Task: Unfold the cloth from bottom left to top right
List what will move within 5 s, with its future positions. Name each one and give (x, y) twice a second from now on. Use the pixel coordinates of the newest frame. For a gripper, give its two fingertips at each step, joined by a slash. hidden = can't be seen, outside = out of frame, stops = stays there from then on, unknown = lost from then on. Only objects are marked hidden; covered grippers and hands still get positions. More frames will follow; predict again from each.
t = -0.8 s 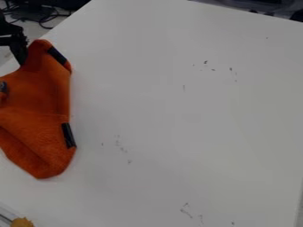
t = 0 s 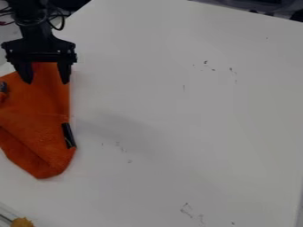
orange cloth: (36, 112) (36, 112) (36, 112) (36, 112) (37, 111) (40, 108) (50, 109) (71, 118) (85, 123) (98, 127) (110, 126)
black robot gripper: (29, 84)/(65, 84) (38, 118)/(75, 116) (44, 126)/(78, 124) (50, 134)/(80, 131) (60, 136)/(77, 135) (71, 123)/(81, 122) (89, 121)/(96, 121) (119, 137)/(126, 137) (139, 140)/(146, 141) (157, 139)/(165, 141) (178, 138)/(186, 139)

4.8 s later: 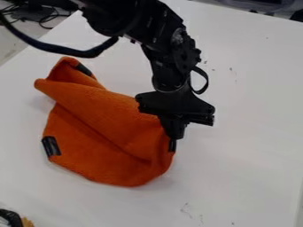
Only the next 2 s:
orange cloth: (105, 126) (118, 126) (127, 127) stops
black robot gripper: (170, 138)/(178, 139) (188, 138)/(197, 138) (192, 133)/(208, 134) (177, 122)/(206, 125) (167, 115)/(205, 119)

